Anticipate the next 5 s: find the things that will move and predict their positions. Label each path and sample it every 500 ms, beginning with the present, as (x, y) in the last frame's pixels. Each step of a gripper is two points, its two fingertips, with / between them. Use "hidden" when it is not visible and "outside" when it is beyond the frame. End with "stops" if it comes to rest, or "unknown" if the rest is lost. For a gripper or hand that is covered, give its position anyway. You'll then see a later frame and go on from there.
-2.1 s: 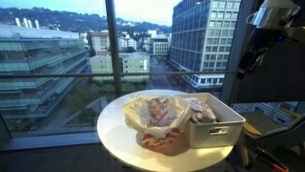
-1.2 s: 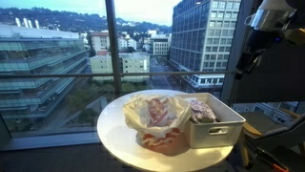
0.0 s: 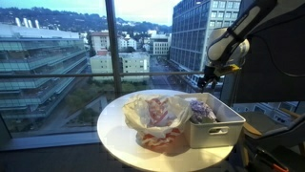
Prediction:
purple patterned cloth: (203, 114) (203, 114) (203, 114) (203, 115) (203, 115) (203, 104) (202, 82) (200, 52) (187, 39) (168, 48) (171, 67)
gripper: (212, 88)/(202, 92) (204, 98)/(194, 100) (202, 107)/(192, 109) (200, 113)/(193, 115) (199, 112)/(198, 112) (204, 96)/(203, 96) (205, 71)/(204, 71) (205, 36)/(204, 37) (191, 22)/(190, 23) (170, 33)/(169, 33) (161, 56)/(160, 56)

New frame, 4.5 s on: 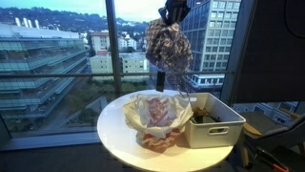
purple patterned cloth: (168, 47) (170, 66) (173, 84) (174, 101) (172, 109) (170, 117) (166, 122) (161, 125) (162, 128) stops
white and red plastic bag: (157, 121) (157, 122) (157, 122) (157, 123) (157, 125) (156, 127) (155, 129) (155, 131) (157, 131) stops
gripper: (171, 31)/(170, 32) (161, 55)/(160, 55) (170, 71)/(169, 72) (176, 89)/(175, 89) (170, 101)/(170, 102) (168, 111)/(167, 112) (164, 113)/(163, 114) (163, 106)/(158, 113) (167, 93)/(158, 104) (182, 86)/(171, 95) (207, 90)/(194, 98)

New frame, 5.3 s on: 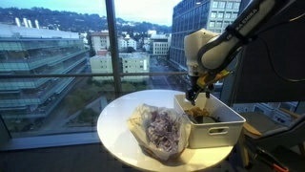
black bowl: (208, 124) (208, 124) (208, 124) (208, 124) (208, 124) (208, 124) (211, 125) (218, 125) (227, 116) (233, 103) (226, 88)
green and orange plush toy: (203, 123) (203, 123) (203, 123) (203, 123) (203, 123) (203, 123) (203, 125) (205, 125) (210, 121) (214, 110) (208, 97)
gripper: (207, 97)/(194, 104) (207, 107)/(194, 112) (209, 112)/(195, 117) (207, 115)/(194, 120) (208, 122)/(196, 127) (206, 125)/(196, 129) (204, 129)/(202, 130) (206, 129)/(206, 129) (211, 116)/(211, 116) (215, 104)/(214, 104) (209, 87)/(209, 88)

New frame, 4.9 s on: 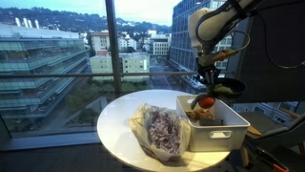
black bowl: (228, 88) (211, 84) (196, 93) (182, 103) (172, 109) (165, 110) (165, 114) (166, 117) (168, 118) (170, 118) (172, 118)
green and orange plush toy: (210, 97) (194, 94) (182, 106) (171, 119) (164, 126) (157, 128) (157, 128) (158, 129) (160, 129) (161, 129) (163, 129)
gripper: (211, 90)/(210, 90) (195, 83)/(194, 84) (180, 96)/(179, 96) (169, 108)/(169, 108) (160, 115)/(160, 115) (151, 117)/(151, 117) (148, 123)/(148, 123) (152, 120)/(151, 121) (160, 115)/(159, 116) (167, 114)/(159, 118) (171, 104)/(158, 111)

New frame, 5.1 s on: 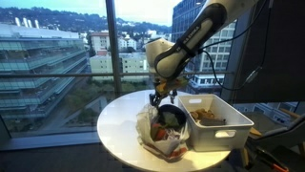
white and red plastic bag: (162, 132) (162, 132) (162, 132) (162, 132) (162, 132) (162, 132) (161, 130) (159, 126) stops
black bowl: (172, 118) (172, 118) (172, 118) (172, 118) (172, 118) (171, 118) (170, 117) (167, 118) (166, 120) stops
gripper: (172, 103)/(159, 110) (181, 96)/(168, 101) (172, 98)/(156, 100) (160, 106)/(144, 106) (153, 114)/(137, 114) (148, 115)/(142, 115) (142, 107)/(142, 107) (141, 94)/(141, 94) (141, 90)/(141, 90) (148, 94)/(139, 94) (164, 92)/(148, 92)

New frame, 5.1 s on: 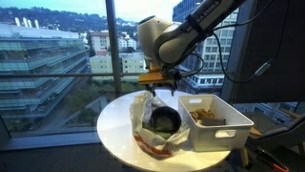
gripper: (171, 94)/(154, 95) (192, 111)/(174, 112) (202, 128)/(183, 133) (195, 133)/(177, 136) (193, 133)/(176, 134) (193, 137)/(175, 138) (190, 137)/(172, 138) (184, 138)/(167, 138) (186, 138)/(168, 139) (188, 143)/(173, 143) (184, 147)/(179, 147)

